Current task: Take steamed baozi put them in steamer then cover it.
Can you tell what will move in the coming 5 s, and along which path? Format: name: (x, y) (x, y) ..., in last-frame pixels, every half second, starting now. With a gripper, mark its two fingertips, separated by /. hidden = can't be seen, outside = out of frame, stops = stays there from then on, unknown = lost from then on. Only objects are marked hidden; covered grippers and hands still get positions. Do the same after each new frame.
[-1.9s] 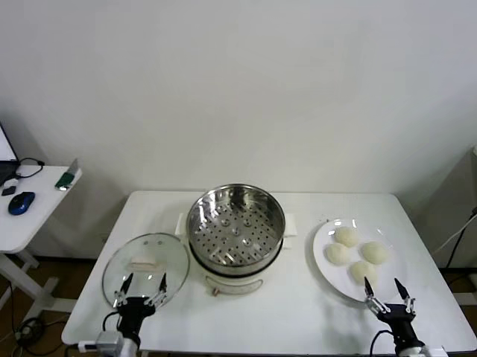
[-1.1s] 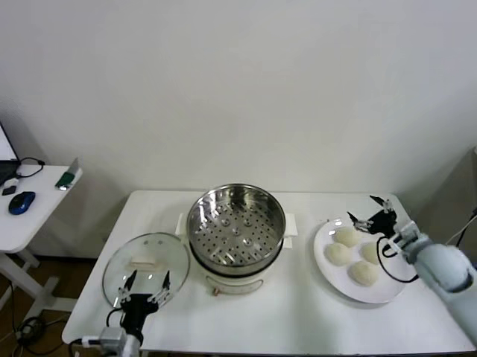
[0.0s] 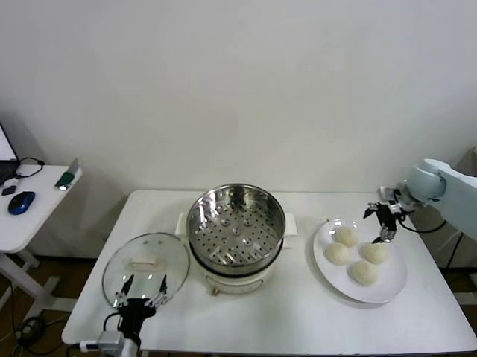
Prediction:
white steamed baozi: (347, 237) (347, 237) (347, 237) (345, 234) (338, 226) (307, 194) (267, 192) (244, 204) (239, 207) stops
robot's right gripper: (367, 220)/(374, 245) (354, 223)/(360, 246) (349, 225)/(353, 246) (348, 227)/(351, 246) (343, 215)/(349, 235) (306, 173)/(322, 192) (249, 189)/(273, 200) (232, 200)/(256, 206) (229, 204)/(252, 210) (227, 199)/(253, 207) (283, 176)/(305, 195)

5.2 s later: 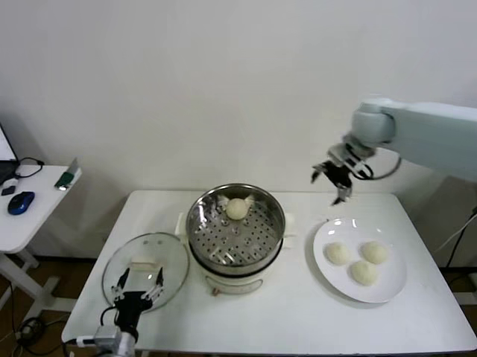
white steamed baozi: (338, 254) (338, 254) (338, 254) (337, 253) (336, 252) (331, 237) (326, 212) (277, 194) (228, 210) (214, 222) (214, 224)
robot's left gripper: (128, 267)/(160, 266) (125, 268)/(157, 267) (125, 268)/(157, 267) (125, 268)/(157, 267) (124, 268)/(156, 267) (125, 268)/(157, 267) (124, 266)/(156, 266) (121, 263)/(154, 263) stops
robot's right gripper: (320, 186)/(338, 210) (349, 227)/(358, 254) (350, 240)/(355, 266) (345, 241)/(348, 266) (337, 242)/(340, 263) (337, 242)/(339, 260) (331, 206)/(335, 226) (274, 180)/(277, 202) (228, 201)/(232, 223) (217, 212)/(221, 232) (214, 213)/(220, 238)

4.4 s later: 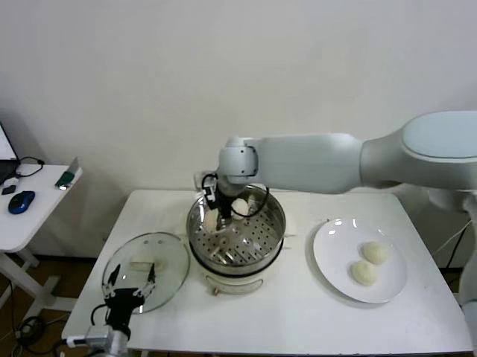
white steamed baozi: (364, 272) (364, 272) (364, 272) (364, 272) (364, 272) (364, 272) (364, 272) (364, 272) (361, 264) (329, 240) (278, 210)
robot's right gripper: (218, 210)/(222, 230) (214, 215)/(219, 237) (224, 201)/(232, 227) (306, 193)/(316, 220) (353, 226)/(364, 253) (362, 251)/(373, 278) (362, 258)/(371, 286) (363, 261)/(371, 287) (362, 259)/(370, 283) (339, 212)/(351, 233) (269, 191)/(292, 208)

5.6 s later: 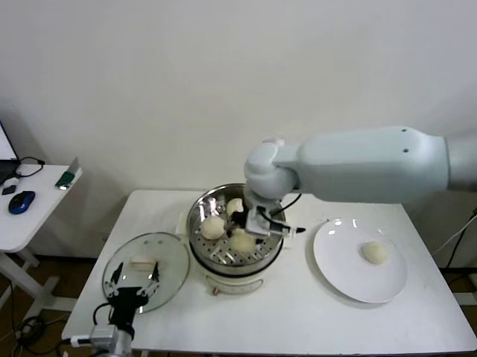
white steamed baozi: (243, 239) (236, 251) stops
white steamed baozi: (374, 252) (374, 252) (374, 252) (374, 252) (374, 252) (374, 252) (374, 252) (374, 252) (360, 228) (346, 205) (284, 203)
robot's right gripper: (232, 237)/(259, 244) (226, 247)/(252, 252) (224, 241)/(254, 248) (279, 186)/(304, 205) (360, 195)/(376, 220) (380, 228)/(392, 253) (380, 239)/(390, 264) (376, 241)/(384, 264) (375, 236)/(383, 257) (344, 195)/(352, 217) (283, 189)/(290, 213)

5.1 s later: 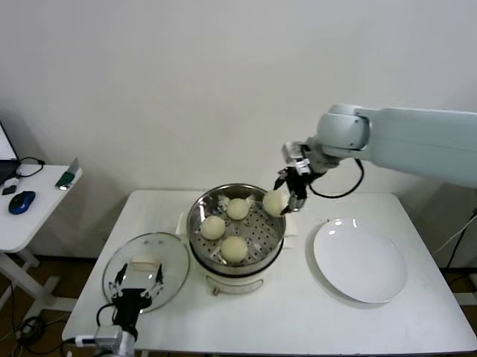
white steamed baozi: (276, 203) (262, 224) (262, 230) stops
robot's left gripper: (125, 263)/(159, 263) (124, 263)/(158, 263) (124, 262)/(157, 262) (123, 260)/(156, 260) (124, 258)/(157, 258) (126, 258)/(159, 259) (113, 254)/(148, 258) (99, 251)/(127, 262) (122, 260)/(136, 273) (126, 254)/(136, 269) (129, 246)/(139, 261)
robot's right gripper: (278, 192)/(285, 216) (264, 213)/(270, 237) (264, 217)/(270, 242) (256, 197)/(259, 224) (251, 135)/(237, 159) (313, 130)/(290, 147) (366, 183)/(337, 192) (377, 242)/(348, 247) (375, 268)/(345, 271) (375, 283)/(344, 285) (375, 286)/(344, 288)

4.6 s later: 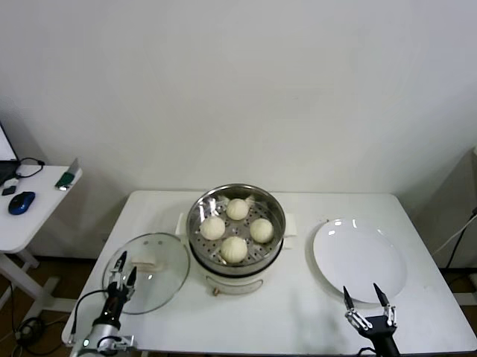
glass lid with white handle: (146, 272) (146, 272) (146, 272) (143, 270) (131, 250) (133, 225) (170, 216) (217, 216) (240, 222) stops
robot's left gripper: (127, 252)/(136, 267) (130, 246)/(140, 260) (138, 250)/(141, 256) (139, 253)/(140, 254) (122, 229)/(123, 231) (117, 197)/(118, 199) (159, 190)/(160, 192) (206, 187)/(207, 189) (234, 194)/(235, 196) stops
robot's right gripper: (374, 284)/(344, 286) (375, 286)/(344, 287) (374, 286)/(344, 288) (375, 286)/(344, 287) (379, 284)/(347, 285) (380, 282)/(348, 284) (377, 281)/(346, 283) (381, 282)/(348, 284) (383, 281)/(351, 282) stops

